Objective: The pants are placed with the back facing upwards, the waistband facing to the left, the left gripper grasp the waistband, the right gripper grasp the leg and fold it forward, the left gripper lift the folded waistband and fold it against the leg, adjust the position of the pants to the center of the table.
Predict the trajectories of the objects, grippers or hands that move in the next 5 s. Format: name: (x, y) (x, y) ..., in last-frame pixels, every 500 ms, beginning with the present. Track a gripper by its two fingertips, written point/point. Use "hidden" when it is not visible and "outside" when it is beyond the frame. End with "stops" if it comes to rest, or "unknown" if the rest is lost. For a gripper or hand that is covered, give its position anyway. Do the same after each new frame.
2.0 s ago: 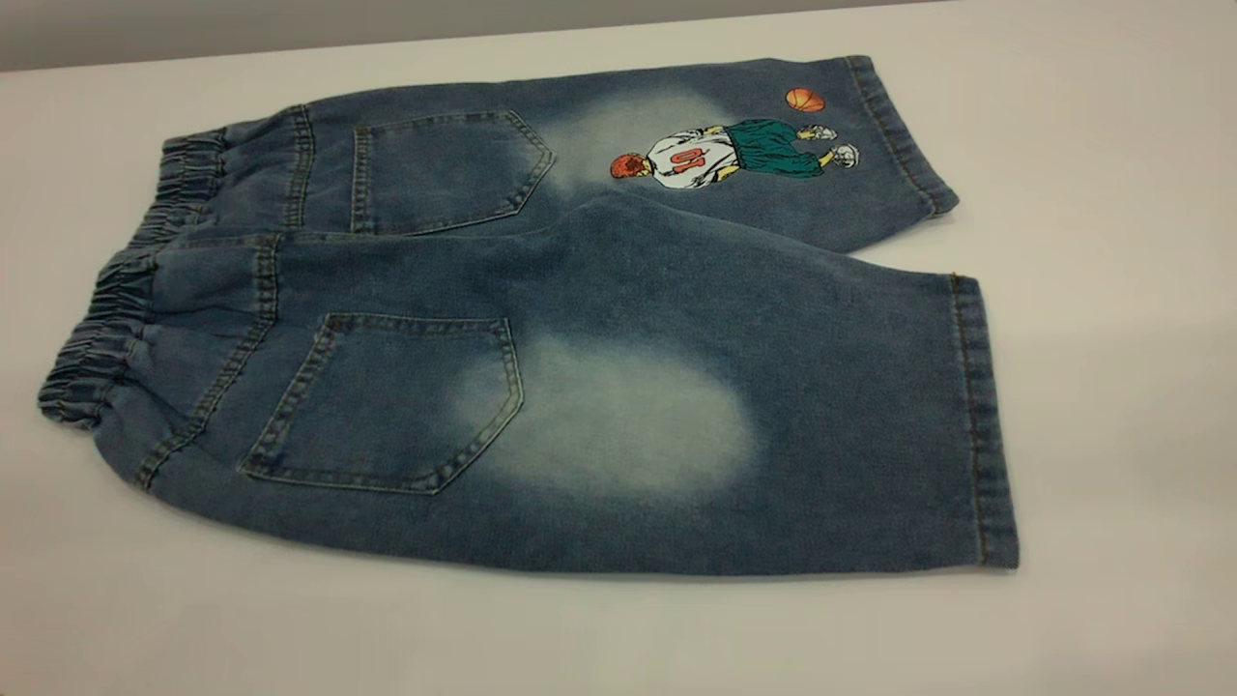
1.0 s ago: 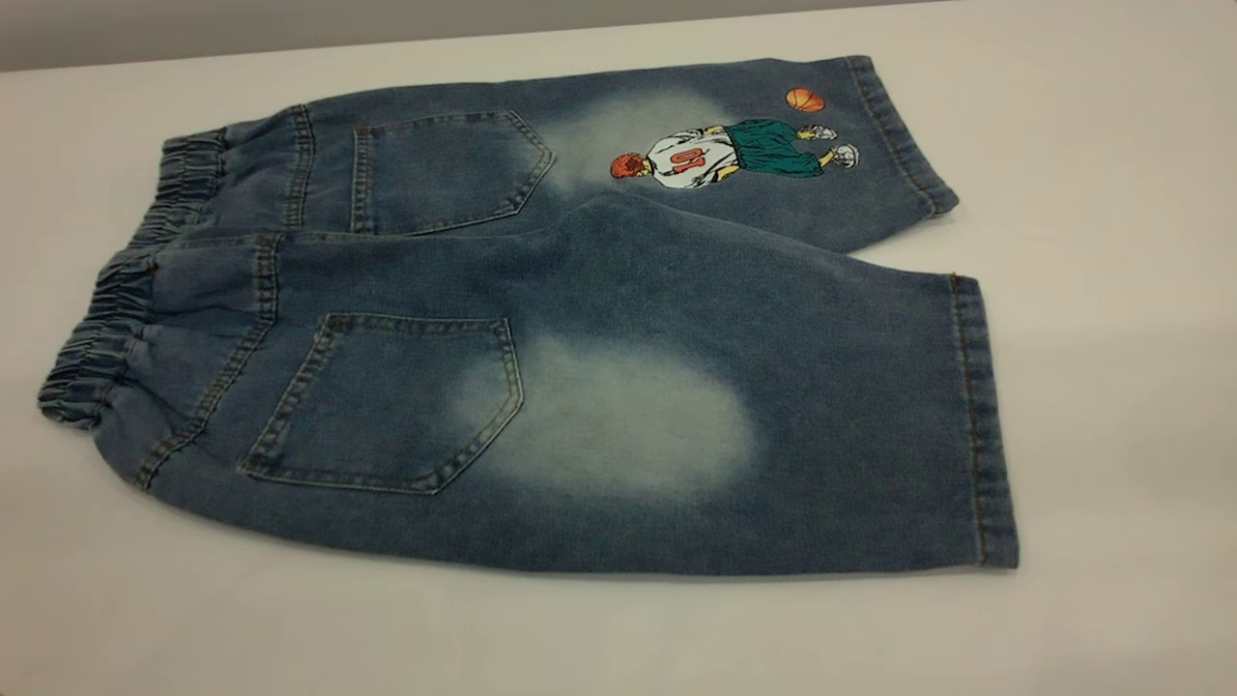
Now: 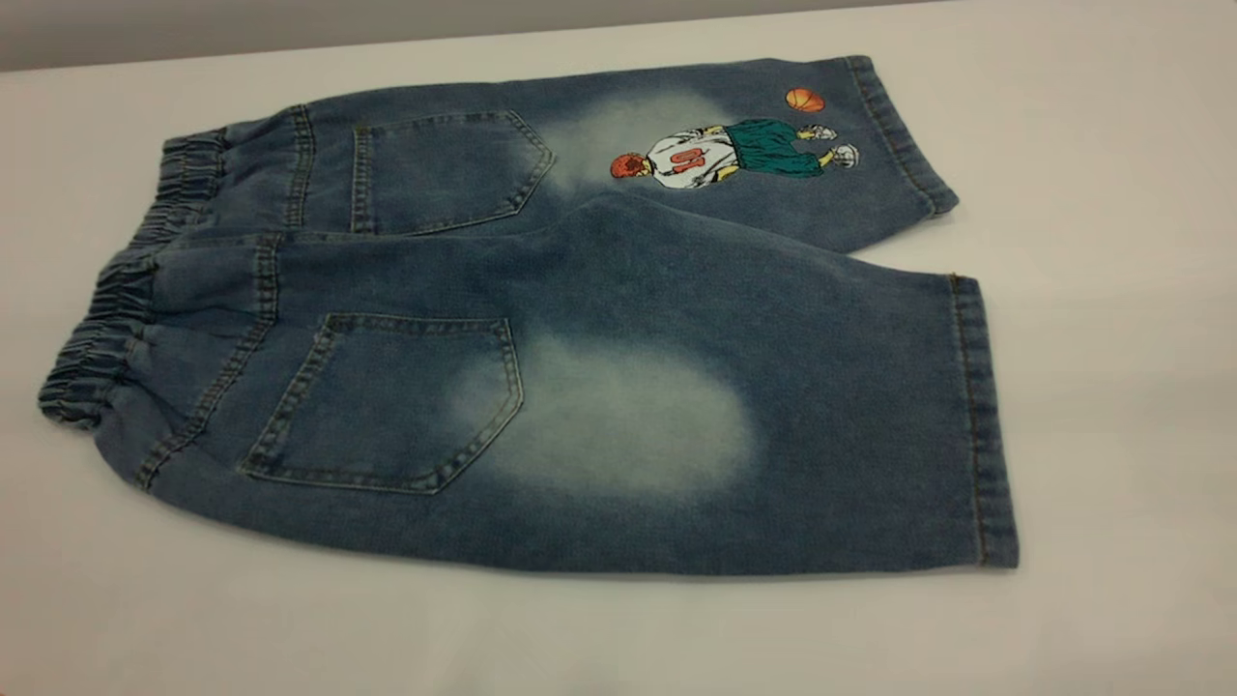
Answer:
robot's right gripper: outside outside outside/(1161, 56) (1042, 329)/(1091, 383) (1004, 449)/(1067, 495) (961, 538)/(1023, 582) (947, 604)/(1005, 639) (918, 547)/(970, 576) (936, 501)/(988, 523) (895, 459)/(945, 487) (897, 463)/(931, 483)

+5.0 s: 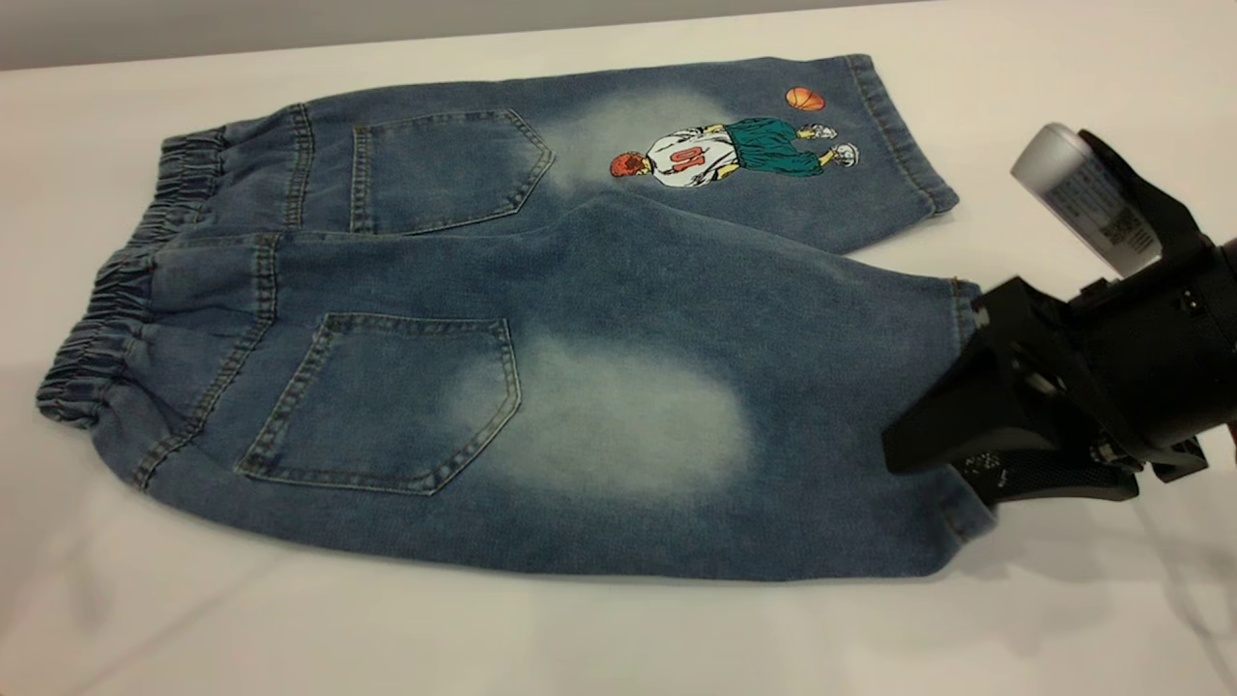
robot's left gripper: outside outside outside outside outside/(69, 252) outside/(49, 383) outside/(67, 366) (39, 425)/(107, 423) (78, 439)/(105, 437) (44, 357)/(57, 356) (74, 254)/(87, 254)
robot's right gripper: (897, 463)/(931, 483) (922, 501)/(941, 509) (942, 511)/(943, 512) (938, 484)/(938, 484) (939, 471)/(940, 472) (939, 472)/(940, 473) (936, 472)/(937, 473) (933, 472)/(935, 472) (933, 471)/(934, 472) (927, 389)/(928, 390) (916, 367)/(923, 370)

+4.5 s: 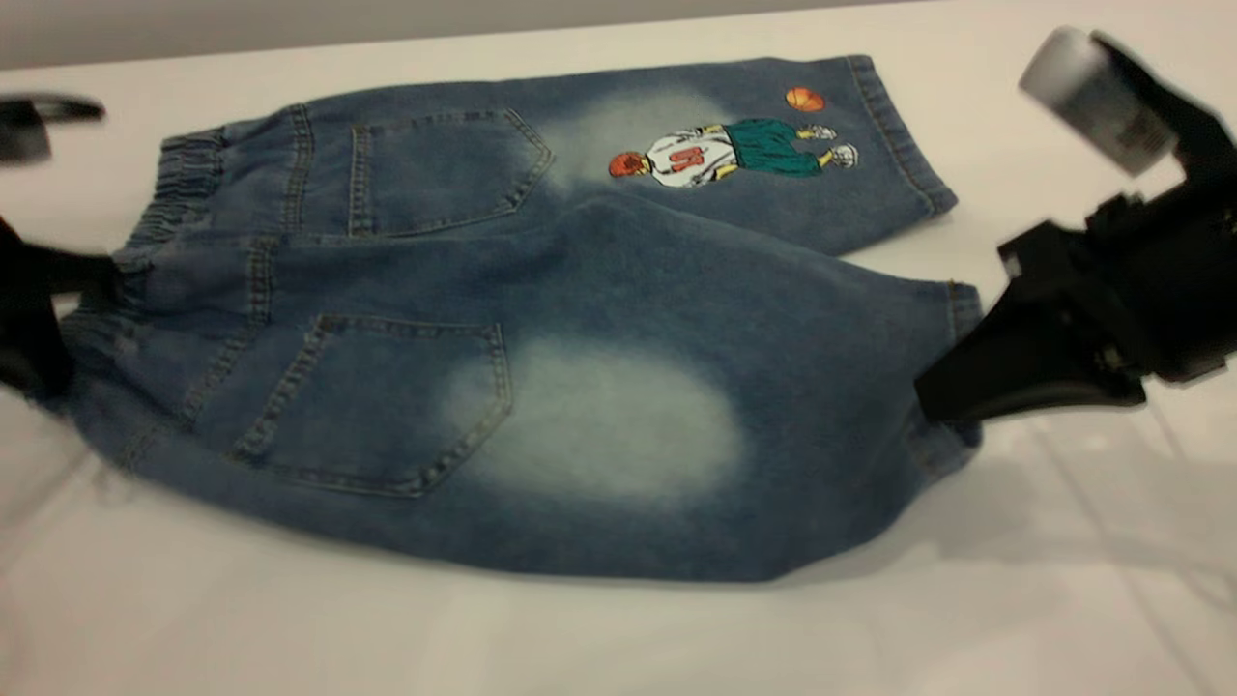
robot's left gripper: (46, 368)/(60, 367) (73, 254)/(87, 254) (74, 252)/(87, 252) (71, 256)/(84, 256) (70, 258)/(84, 258) (70, 258)/(83, 258) (70, 258)/(83, 258) (69, 259)/(83, 259) (69, 259)/(83, 259) (70, 262)/(83, 262) (56, 196)/(70, 195)
robot's right gripper: (927, 395)/(929, 396) (916, 362)/(922, 365) (910, 494)/(962, 533) (902, 579)/(956, 626) (904, 588)/(960, 624) (869, 493)/(918, 522) (844, 468)/(880, 495) (863, 492)/(871, 499) (847, 473)/(877, 497) (860, 483)/(861, 484) (854, 314)/(855, 314)

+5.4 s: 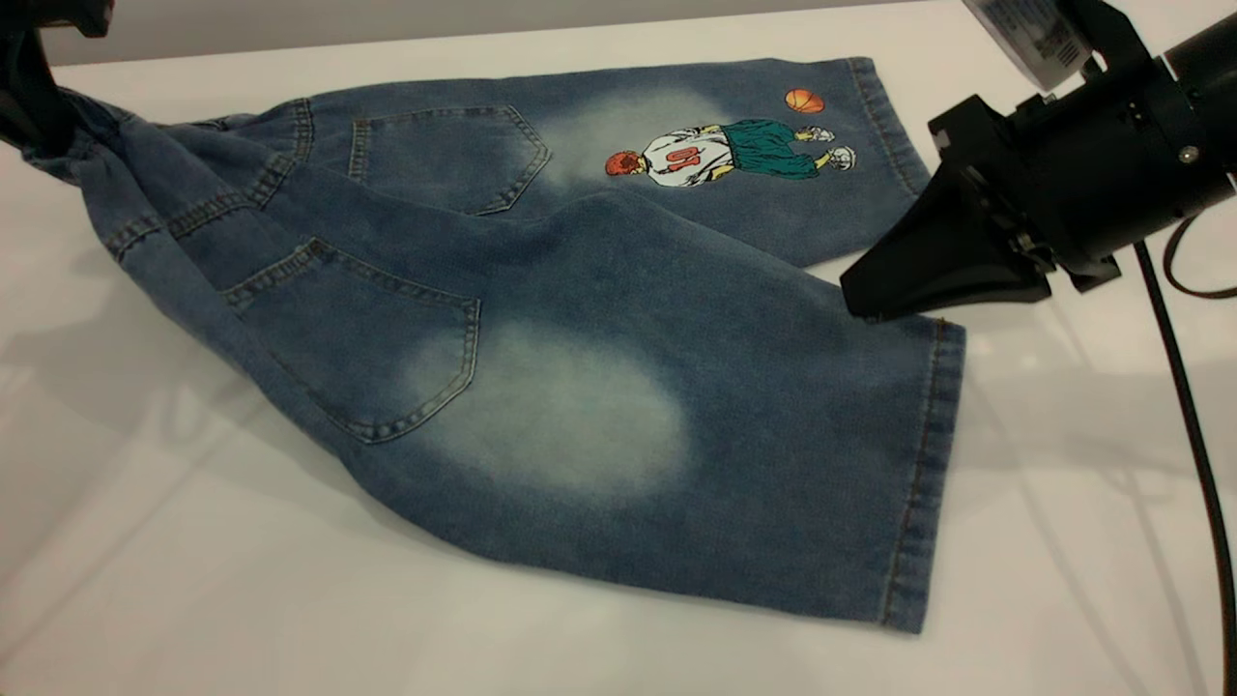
blue denim pants: (560, 317) (560, 317) (560, 317) (560, 317) (556, 312) (559, 316) (560, 317) (559, 317) (559, 317) (552, 302) (537, 248)
robot's left gripper: (51, 149)/(65, 148) (57, 147)/(71, 147) (57, 147)/(71, 147) (57, 149)/(71, 149) (57, 150)/(71, 150) (57, 150)/(71, 150) (57, 150)/(71, 150) (62, 152)/(76, 151) (62, 155)/(75, 154) (62, 150)/(77, 149) (77, 93)/(91, 91)
robot's right gripper: (853, 310)/(854, 311) (839, 487)/(885, 521) (860, 591)/(927, 639) (840, 632)/(903, 681) (800, 542)/(856, 585) (851, 454)/(896, 501) (844, 472)/(886, 521) (839, 507)/(875, 556) (849, 559)/(867, 576) (884, 549)/(886, 550) (851, 323)/(853, 324)

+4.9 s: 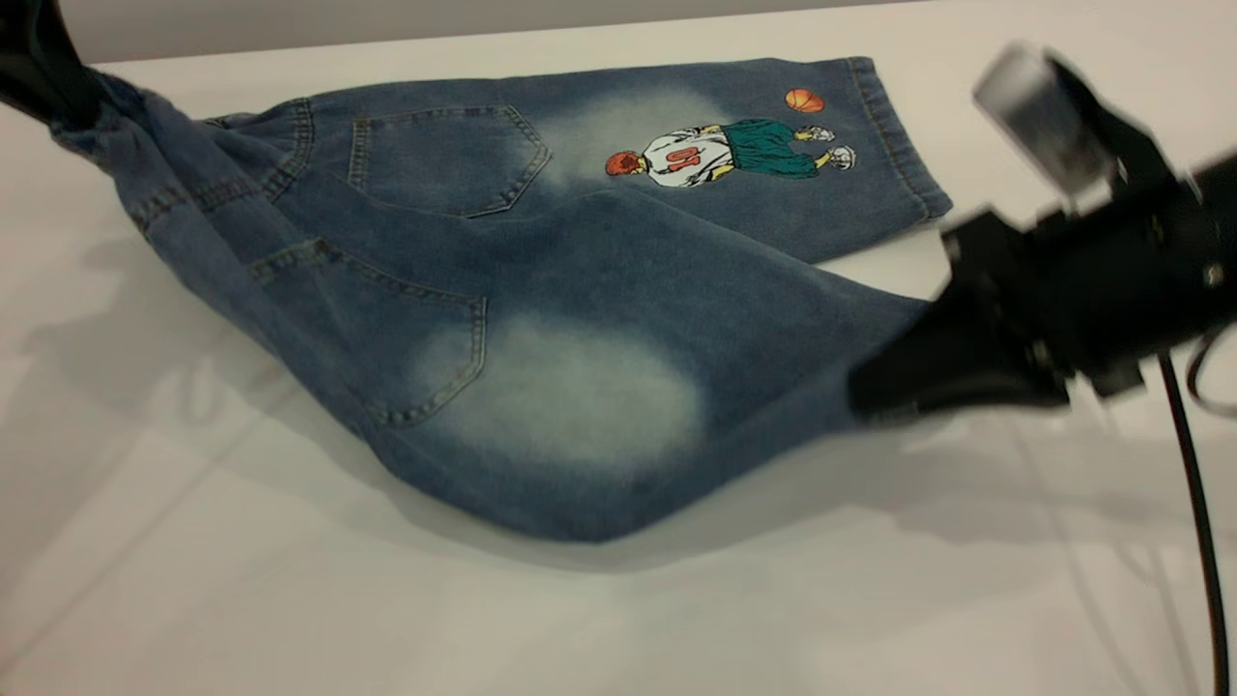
blue denim pants: (535, 265) (544, 195) (547, 146) (551, 129) (554, 139) (550, 153) (547, 158) (547, 159) (548, 159) (557, 158) (568, 159)
robot's left gripper: (80, 115)/(93, 114) (75, 17)/(89, 16) outside outside (215, 35)/(226, 34) (201, 78)/(213, 78) (163, 5)/(238, 3) (61, 45)/(147, 51) (136, 156)/(212, 159) (209, 167)/(274, 160) (239, 169)/(249, 167)
robot's right gripper: (861, 380)/(863, 381) (838, 161)/(840, 162) (857, 13)/(859, 13) (852, 30)/(854, 30) (872, 52)/(874, 52) (862, 91)/(874, 91) (831, 60)/(889, 63) (805, 7)/(863, 16) (784, 17)/(842, 25) (755, 29)/(809, 34) (664, 48)/(715, 45)

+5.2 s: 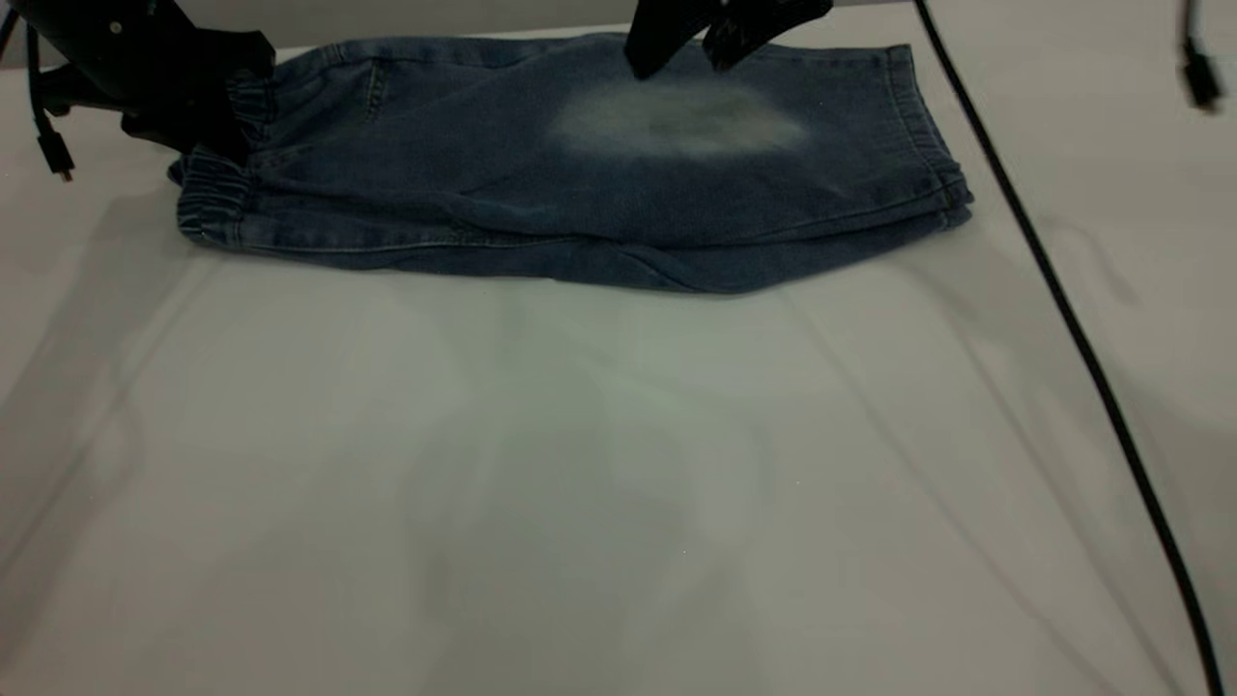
blue denim pants: (570, 160) (574, 158) (612, 150) (650, 141) (666, 141) (681, 141) (688, 141) (719, 141) (765, 141) (776, 144) (813, 145)
robot's left gripper: (242, 168)/(252, 166) (241, 130)/(251, 128) outside outside outside outside outside outside outside outside outside
robot's right gripper: (657, 78)/(707, 71) (694, 100)/(740, 76) (703, 165)/(748, 143) (705, 187)/(751, 165) (722, 119)/(768, 93) (835, 32)/(884, 8) (844, 148)/(891, 133) (843, 150)/(889, 135) (897, 29)/(947, 15) outside outside

